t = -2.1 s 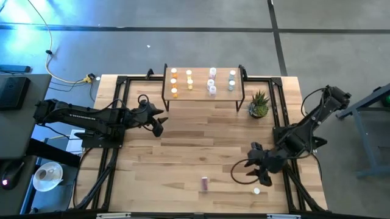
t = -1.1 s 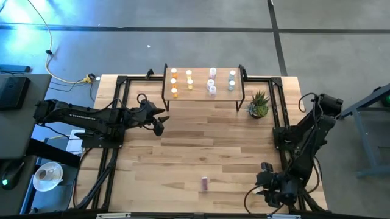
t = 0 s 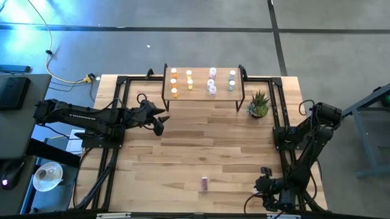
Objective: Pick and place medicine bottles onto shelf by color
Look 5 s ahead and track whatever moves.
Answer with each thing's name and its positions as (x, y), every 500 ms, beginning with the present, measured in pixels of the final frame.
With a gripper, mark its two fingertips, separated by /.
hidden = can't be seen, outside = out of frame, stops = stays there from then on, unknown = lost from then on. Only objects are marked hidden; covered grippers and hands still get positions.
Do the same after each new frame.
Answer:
yellow medicine bottle: (256, 191) (256, 191) (241, 171) (226, 150) (211, 130) (207, 105) (201, 92) (193, 93) stops
robot's right gripper: (255, 196)/(254, 189) (254, 194)/(254, 190) (243, 184)/(243, 179) (223, 163)/(224, 159) (209, 132)/(210, 128) (206, 104)/(207, 100) (198, 91)/(200, 87) (190, 95)/(191, 91) stops

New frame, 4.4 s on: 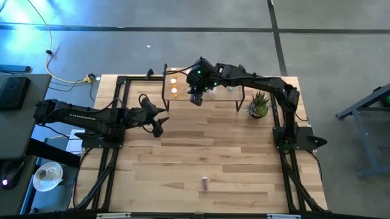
robot's right gripper: (188, 92)/(189, 89) (189, 93)/(190, 90) (188, 94)/(190, 91) (188, 94)/(189, 90) (188, 93)/(190, 88) (190, 90)/(192, 85) (199, 84)/(201, 79) (203, 88)/(205, 84) (205, 88)/(207, 84) (205, 87)/(208, 83) (209, 95)/(211, 90)

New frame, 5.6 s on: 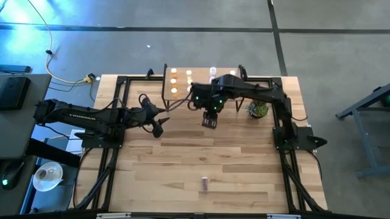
dark purple medicine bottle: (205, 184) (205, 184) (205, 184) (205, 184) hidden hidden hidden hidden hidden hidden (211, 122)
robot's left gripper: (166, 111)/(170, 118) (167, 115)/(170, 122) (168, 116)/(170, 124) (167, 117)/(168, 125) (160, 120)/(162, 128) stops
robot's right gripper: (207, 118)/(209, 112) (207, 134)/(209, 128) (207, 150)/(212, 144) (199, 172)/(206, 168) (198, 184)/(205, 181) (200, 182)/(208, 179) (201, 182)/(207, 181) (203, 181)/(205, 180) (198, 164)/(201, 162) (198, 146)/(201, 144) (204, 125)/(207, 123)

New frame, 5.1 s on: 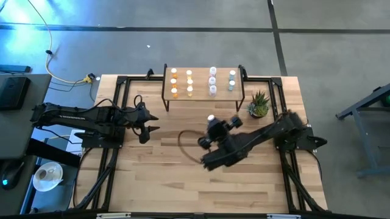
dark purple medicine bottle: (211, 122) (232, 112) (246, 106) (247, 105) (241, 100) (236, 90) (240, 85) (235, 93) (232, 94) stops
robot's right gripper: (210, 121)/(213, 119) (231, 111)/(234, 109) (246, 102)/(248, 101) (245, 102)/(248, 101) (237, 98)/(240, 97) (231, 88)/(234, 87) (239, 83)/(242, 81) (231, 92)/(233, 90) (229, 92)/(231, 91) (228, 93)/(231, 91) (231, 95)/(234, 94)

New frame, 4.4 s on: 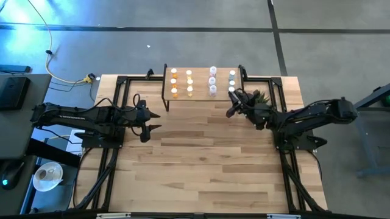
robot's right gripper: (229, 92)/(231, 90) (232, 95)/(234, 94) (228, 96)/(231, 95) (230, 93)/(233, 93) (228, 94)/(233, 93) (230, 93)/(235, 92) (229, 94)/(234, 93) (228, 94)/(235, 92) (226, 94)/(234, 92) (229, 90)/(237, 88) (235, 90)/(243, 88)

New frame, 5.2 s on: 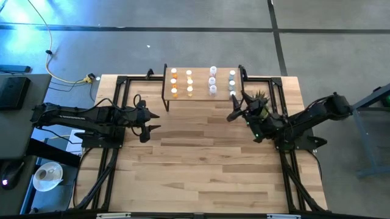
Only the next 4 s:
robot's left gripper: (160, 118)/(161, 126) (160, 118)/(161, 126) (160, 118)/(161, 126) (160, 118)/(161, 126) (160, 118)/(161, 126) (160, 118)/(161, 126) (159, 118)/(161, 126) (157, 121)/(158, 129) (158, 126)/(157, 135)
robot's right gripper: (233, 94)/(241, 91) (226, 100)/(231, 94) (228, 104)/(233, 98) (225, 112)/(229, 105) (225, 108)/(230, 102) (225, 103)/(231, 98) (224, 104)/(229, 99) (217, 115)/(221, 108) (232, 107)/(236, 99)

